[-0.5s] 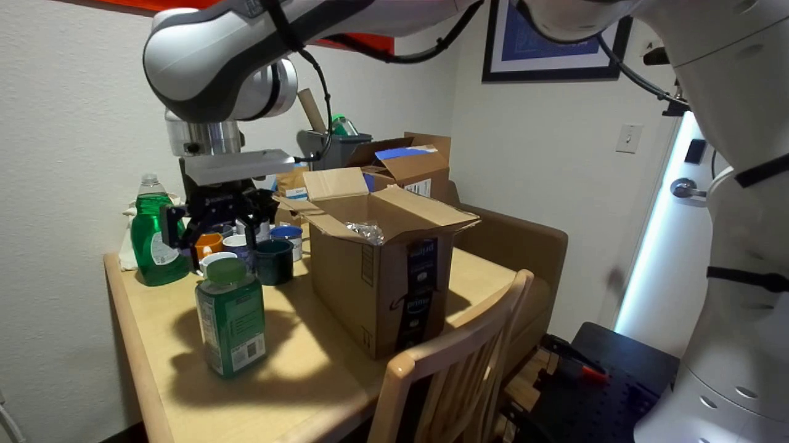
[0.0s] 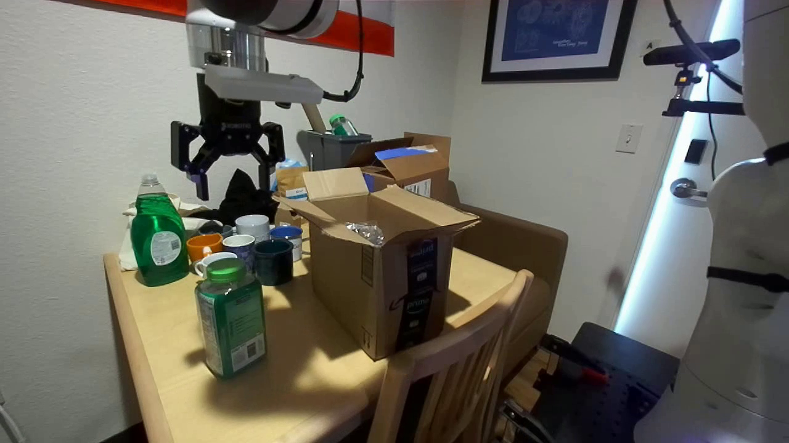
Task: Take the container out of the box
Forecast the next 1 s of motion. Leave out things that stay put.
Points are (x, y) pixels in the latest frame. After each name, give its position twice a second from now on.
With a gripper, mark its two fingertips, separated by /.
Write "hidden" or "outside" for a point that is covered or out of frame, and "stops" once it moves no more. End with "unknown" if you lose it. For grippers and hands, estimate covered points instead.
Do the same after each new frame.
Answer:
gripper: (260, 190)/(204, 199) (310, 175)/(261, 178) (345, 198)/(300, 198)

